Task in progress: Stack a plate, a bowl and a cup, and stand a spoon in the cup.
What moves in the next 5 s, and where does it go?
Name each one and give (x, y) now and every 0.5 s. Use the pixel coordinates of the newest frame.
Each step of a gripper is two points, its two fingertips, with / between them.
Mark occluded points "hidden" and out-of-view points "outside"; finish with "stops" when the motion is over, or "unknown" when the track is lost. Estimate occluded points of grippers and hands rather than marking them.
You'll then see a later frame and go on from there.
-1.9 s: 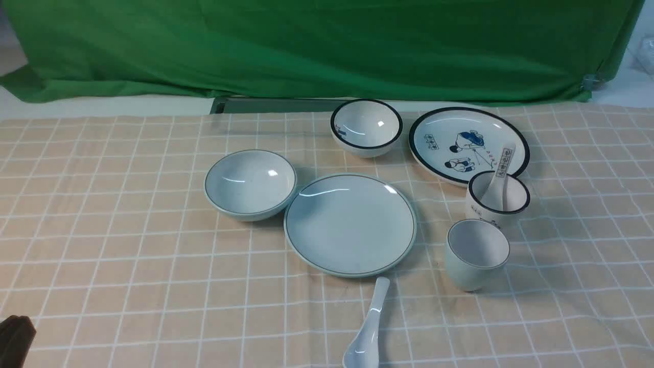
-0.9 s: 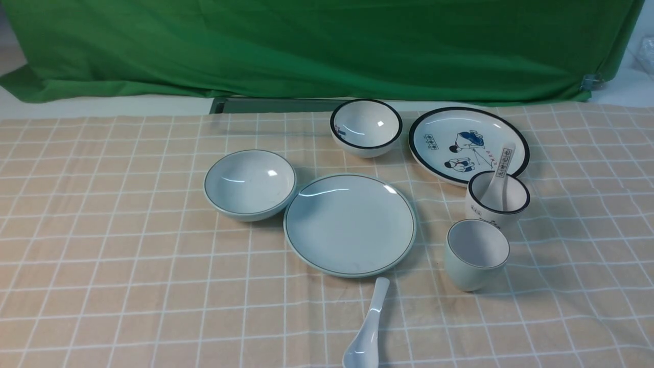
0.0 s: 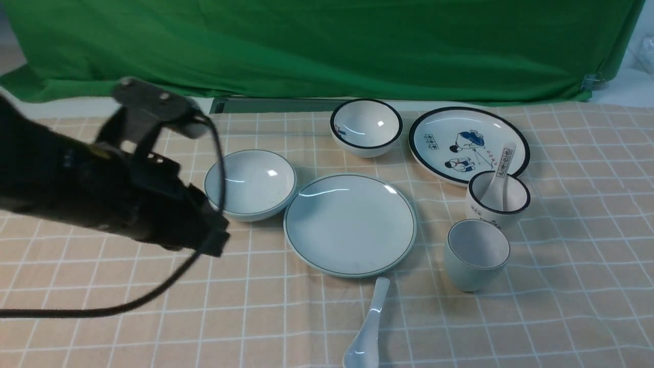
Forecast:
pale blue bowl: (250, 185) (250, 185) (244, 185) (299, 193) (325, 201) (340, 208) (355, 215) stops
pale blue cup: (477, 255) (477, 255) (477, 255) (477, 255) (477, 255) (477, 255) (477, 255) (477, 255) (449, 208) (402, 200) (369, 203)
robot's left gripper: (221, 225)/(221, 225) (266, 194)/(275, 204) (256, 209)/(265, 223) (308, 209)/(309, 211) (364, 246)/(365, 248) (364, 240)/(371, 260) (376, 159)/(392, 179) (191, 225)/(191, 226) (135, 245)/(135, 245) (138, 253)/(138, 253) (140, 258)/(140, 259)
robot's right gripper: outside outside outside outside outside outside (605, 312)/(622, 302) (448, 255)/(473, 239) (436, 244)/(441, 240) (354, 207)/(359, 204) (340, 211)/(358, 202)

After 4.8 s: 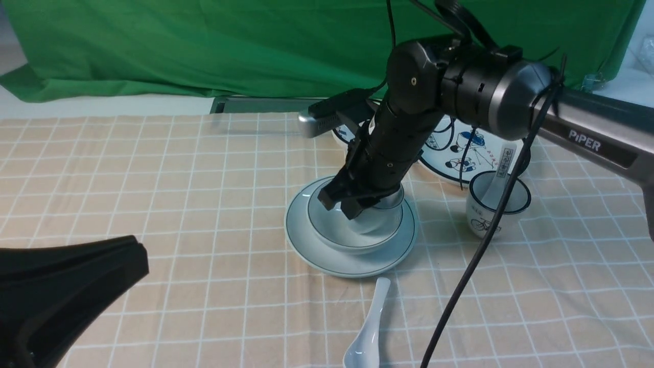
pale blue cup: (372, 203) (365, 203) (359, 202) stops
plain pale ceramic spoon: (367, 328) (367, 328) (368, 329) (375, 331) (397, 340) (380, 255) (350, 146) (354, 169) stops
robot's left gripper: (138, 254)/(138, 254) (145, 280)/(145, 280) (146, 288)/(146, 288) (146, 289)/(146, 289) (147, 297)/(147, 297) (146, 288)/(146, 288) (145, 284)/(145, 284) (144, 283)/(144, 283) (123, 248)/(123, 248) (99, 302)/(99, 303) (110, 313)/(110, 313)
robot's right gripper: (347, 211)/(355, 207) (347, 182)/(372, 171) (384, 298)/(413, 294) (353, 302)/(385, 302) (373, 312)/(385, 310) (333, 149)/(346, 145) (342, 119)/(353, 116) (342, 146)/(364, 139) (413, 124)/(431, 116) (577, 261)/(581, 259) (624, 252)/(627, 251)

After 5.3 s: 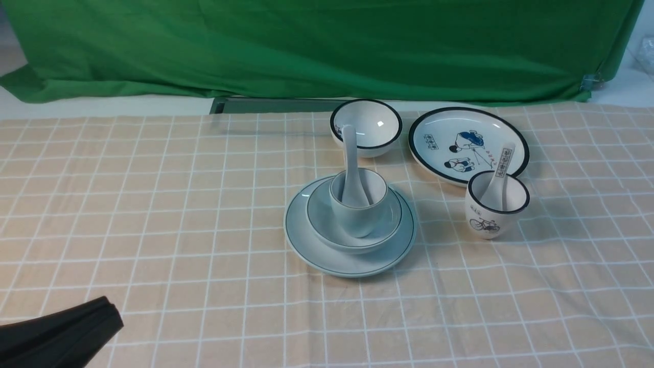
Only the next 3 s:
robot's left gripper: (110, 313)/(110, 313) (110, 313)/(110, 313) (110, 313)/(110, 313) (4, 261)/(4, 261) (15, 322)/(15, 322) stops

